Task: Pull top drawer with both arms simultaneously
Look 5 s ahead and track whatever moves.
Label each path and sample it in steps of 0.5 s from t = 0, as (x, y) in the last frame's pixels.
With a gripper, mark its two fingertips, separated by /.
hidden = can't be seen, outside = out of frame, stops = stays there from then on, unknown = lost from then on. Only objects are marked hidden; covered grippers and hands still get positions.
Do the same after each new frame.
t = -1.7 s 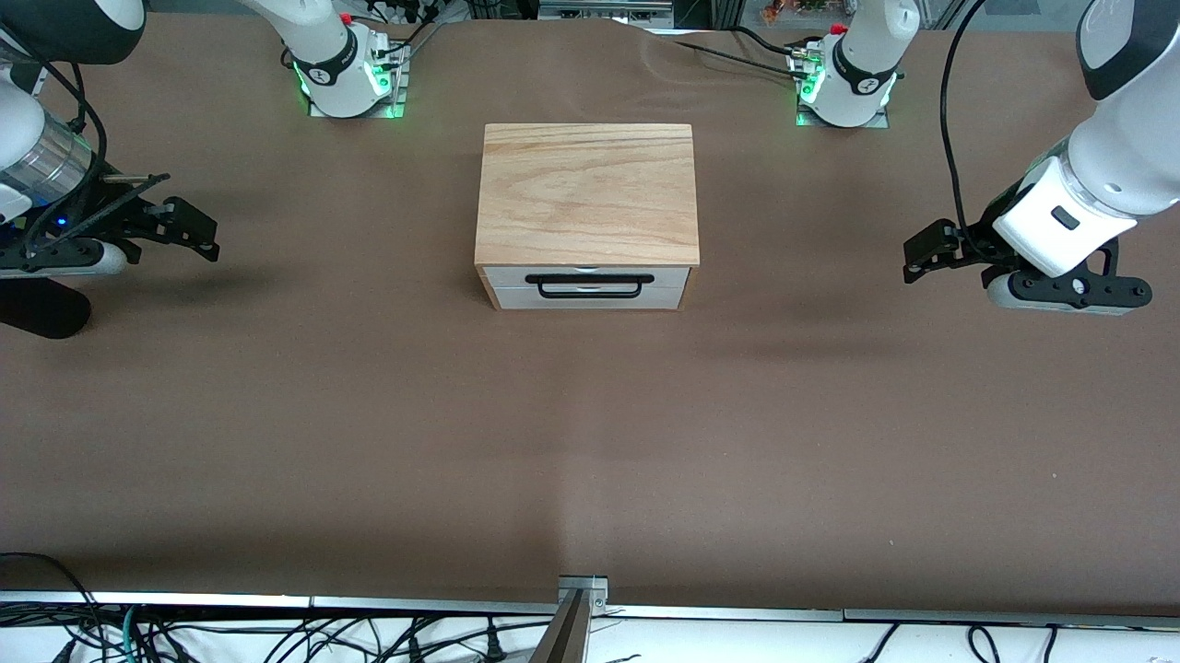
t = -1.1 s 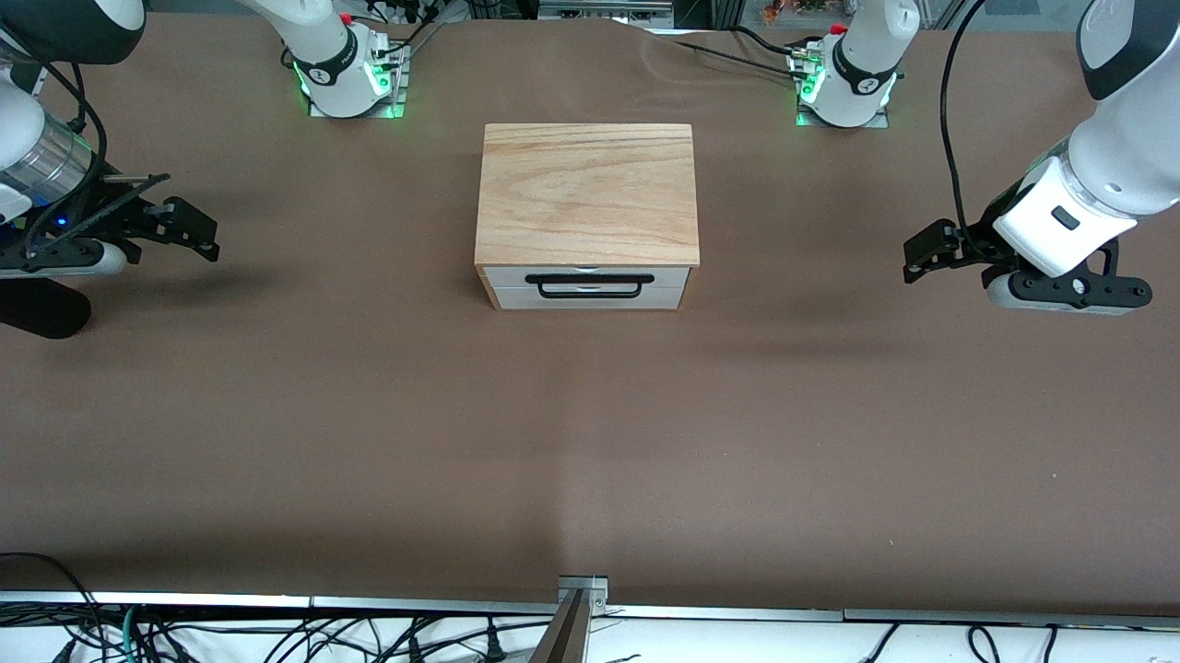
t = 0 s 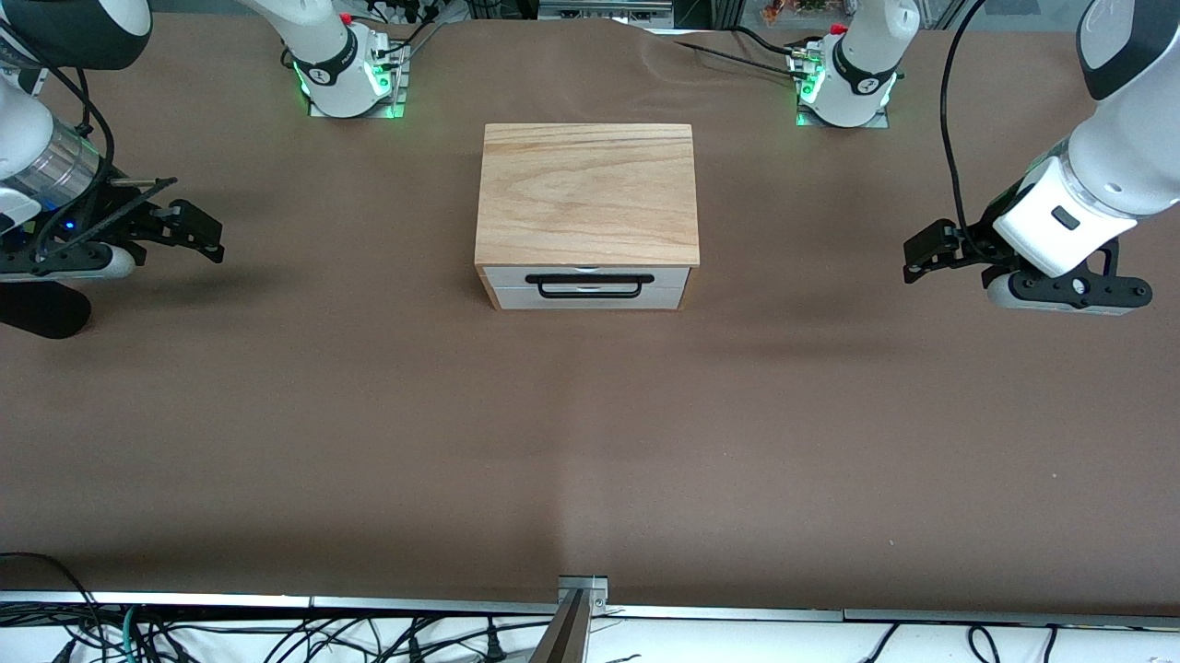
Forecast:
robot's left gripper: (908, 274)/(979, 280) (908, 274)/(979, 280) (908, 274)/(979, 280) (901, 279)/(971, 285) (820, 309)/(877, 315) (716, 305)/(760, 311) (659, 313)/(687, 331) (646, 302)/(662, 324) (640, 289)/(650, 312) (631, 288)/(637, 303) (632, 293)/(634, 299)
robot's right gripper: (148, 260)/(218, 258) (150, 260)/(219, 258) (156, 260)/(225, 257) (172, 263)/(241, 258) (236, 274)/(299, 266) (327, 292)/(378, 282) (417, 301)/(459, 288) (464, 318)/(497, 301) (491, 328)/(519, 311) (522, 319)/(548, 304) (536, 311)/(556, 300)

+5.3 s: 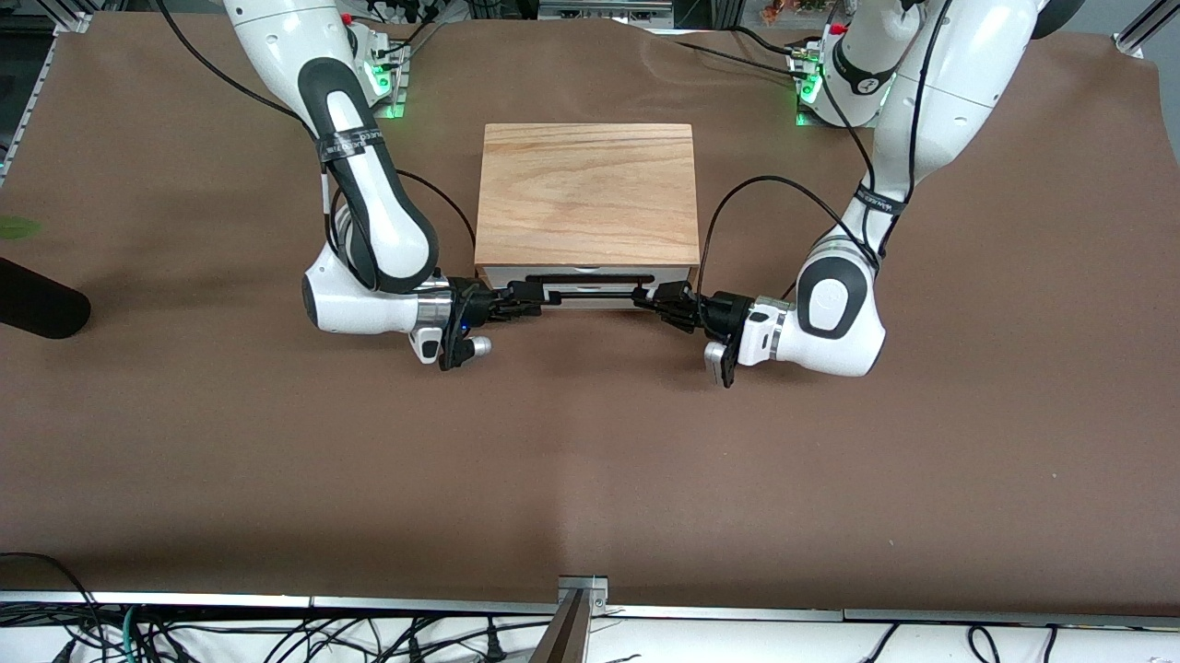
wooden drawer with white front and black handle: (586, 212) (586, 212) (586, 212) (586, 212) (586, 212) (586, 212) (586, 213) (586, 215) (586, 228) (586, 248) (586, 278)
robot's left gripper: (633, 294)/(634, 299) (632, 294)/(634, 299) (632, 294)/(634, 299) (632, 294)/(634, 299) (632, 295)/(634, 299) (632, 295)/(634, 299) (632, 295)/(634, 299) (632, 297)/(634, 302) (631, 316)/(633, 320) (630, 335)/(632, 339) (631, 360)/(633, 363)
robot's right gripper: (542, 309)/(560, 298) (553, 305)/(564, 298) (558, 305)/(562, 302) (558, 306)/(561, 304) (547, 310)/(563, 301) (548, 302)/(559, 296) (548, 298)/(556, 294) (548, 300)/(555, 296) (546, 317)/(553, 313) (544, 335)/(551, 331) (539, 356)/(546, 354)

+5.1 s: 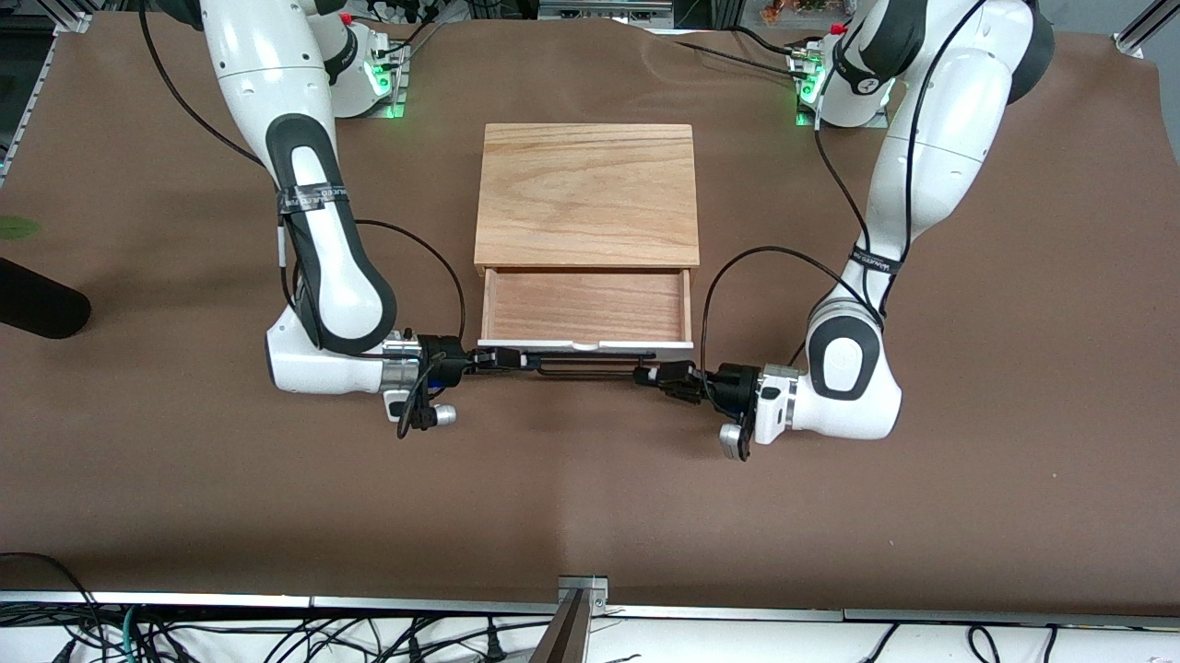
robot's left gripper: (634, 374)/(636, 378) (635, 390)/(637, 393) (635, 396)/(637, 400) (654, 407)/(662, 420) (671, 407)/(690, 425) (763, 394)/(802, 428) (888, 372)/(949, 412) (977, 321)/(1056, 348) (966, 287)/(1041, 295) (952, 279)/(1025, 286) (952, 279)/(1024, 286)
robot's right gripper: (534, 364)/(540, 362) (535, 377)/(535, 377) (527, 378)/(528, 377) (479, 380)/(497, 373) (381, 374)/(417, 358) (275, 370)/(327, 352) (202, 371)/(265, 353) (138, 289)/(211, 279) (155, 240)/(225, 233) (151, 222)/(222, 213) (149, 223)/(220, 214)

